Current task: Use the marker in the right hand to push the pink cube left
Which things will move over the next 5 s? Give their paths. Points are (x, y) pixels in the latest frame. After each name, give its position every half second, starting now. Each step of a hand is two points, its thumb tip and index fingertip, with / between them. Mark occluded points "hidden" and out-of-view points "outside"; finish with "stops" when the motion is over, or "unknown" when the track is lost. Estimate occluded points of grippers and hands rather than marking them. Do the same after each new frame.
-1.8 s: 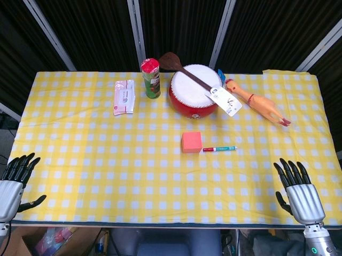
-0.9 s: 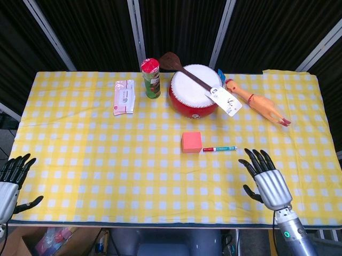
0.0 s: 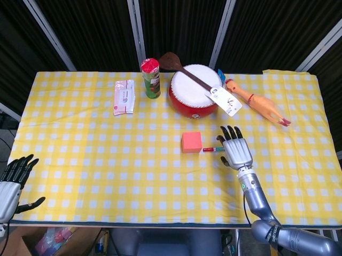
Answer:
pink cube: (192, 142) (192, 142) (192, 142) (192, 142) (192, 142) (191, 142) (190, 142) (190, 142) (182, 143) (174, 143) (174, 143)
teal marker with red cap: (220, 149) (220, 149) (220, 149) (220, 149) (219, 149) (218, 148) (220, 144) (220, 141) (208, 143) (203, 144) (202, 144)
left robot hand: (45, 198)/(38, 159) (46, 197)/(40, 159) (47, 197)/(41, 158) (47, 196)/(40, 157) (46, 196)/(40, 157) (46, 196)/(40, 157) (47, 197)/(40, 157) (49, 198)/(42, 159) (50, 199)/(44, 159) (50, 200)/(45, 160) (50, 201)/(46, 161)
right robot hand: (222, 157)/(217, 138) (225, 155)/(221, 139) (228, 153)/(226, 141) (227, 152)/(226, 142) (226, 152)/(226, 145) (224, 151)/(225, 145) (227, 147)/(227, 141) (228, 144)/(228, 139) (215, 146)/(216, 141) (209, 147)/(210, 142) (209, 147)/(210, 141)

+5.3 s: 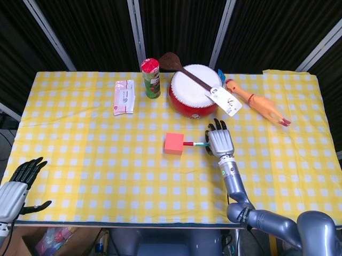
pink cube: (174, 143) (159, 145) (153, 147) (153, 147) (143, 149) (134, 152) (127, 155) stops
teal marker with red cap: (199, 144) (185, 146) (182, 147) (182, 148) (170, 150) (161, 153) (156, 156) (180, 150) (208, 150) (220, 148) (220, 143)
left robot hand: (51, 202)/(47, 162) (51, 202)/(48, 162) (50, 202)/(46, 162) (51, 203)/(48, 162) (51, 204)/(48, 163) (52, 204)/(49, 163) (52, 204)/(49, 163) (51, 204)/(48, 164) (51, 204)/(49, 164) (50, 203)/(46, 163) (45, 200)/(40, 161)
right robot hand: (207, 147)/(207, 141) (192, 148)/(192, 143) (189, 150)/(189, 144) (189, 151)/(189, 145) (177, 153)/(177, 147) (169, 155)/(169, 150) (164, 158)/(164, 153) (188, 153)/(188, 148) (216, 153)/(216, 148) (228, 151)/(227, 144) (239, 156)/(235, 132)

